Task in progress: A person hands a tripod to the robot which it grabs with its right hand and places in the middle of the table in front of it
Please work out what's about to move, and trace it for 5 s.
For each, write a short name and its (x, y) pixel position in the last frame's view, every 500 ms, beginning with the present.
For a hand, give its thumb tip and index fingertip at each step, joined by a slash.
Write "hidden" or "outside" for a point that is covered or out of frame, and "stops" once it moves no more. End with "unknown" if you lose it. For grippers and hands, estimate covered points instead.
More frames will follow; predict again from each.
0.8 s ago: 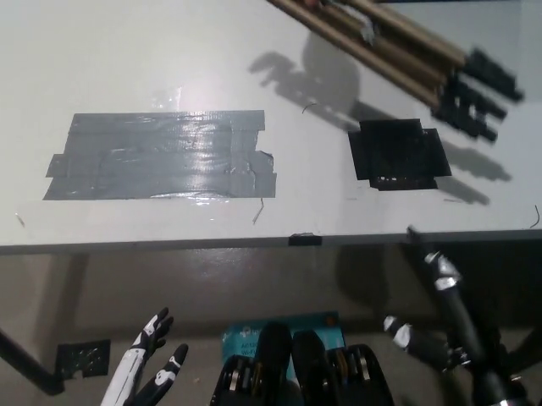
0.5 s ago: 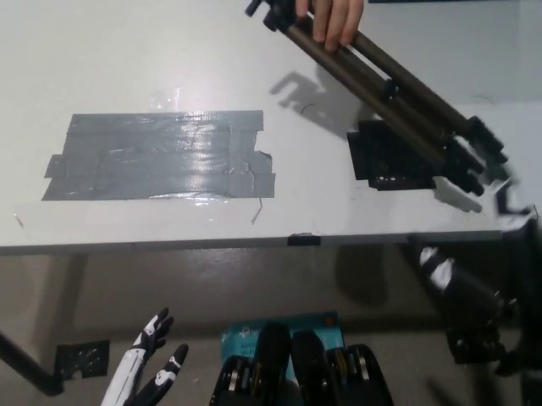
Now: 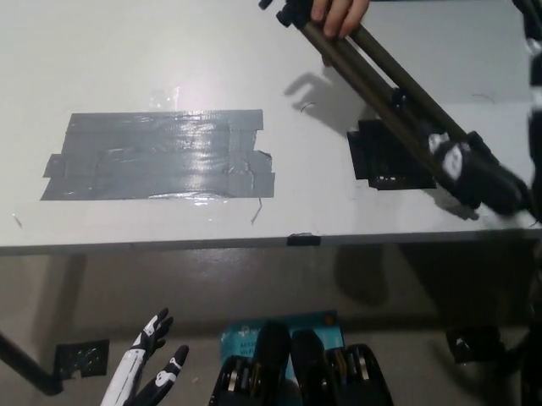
bronze and black folded tripod: (390, 95) (398, 71) (395, 73) (382, 80) (378, 74) (377, 78) (389, 104) (405, 124) (396, 141) (386, 162) (386, 162)
left robot hand: (185, 347)/(166, 310) (185, 340)/(167, 303) (185, 342)/(166, 304) (185, 347)/(167, 309) (188, 347)/(170, 309) (192, 346)/(174, 308) (197, 344)/(178, 304) (199, 339)/(180, 298) (201, 335)/(182, 293) (202, 332)/(182, 291) (202, 326)/(183, 285)
right robot hand: (422, 127)/(511, 0) (383, 113)/(430, 0) (371, 130)/(398, 26) (376, 128)/(397, 57) (366, 105)/(382, 46) (359, 99)/(367, 42) (373, 126)/(373, 69) (389, 149)/(387, 94) (381, 166)/(377, 104) (373, 150)/(382, 64) (384, 91)/(434, 0)
human hand: (327, 64)/(317, 20) (334, 52)/(320, 9) (328, 60)/(311, 19) (325, 77)/(294, 32) (319, 66)/(294, 15) (313, 52)/(291, 19) (310, 47)/(282, 48) outside outside outside outside

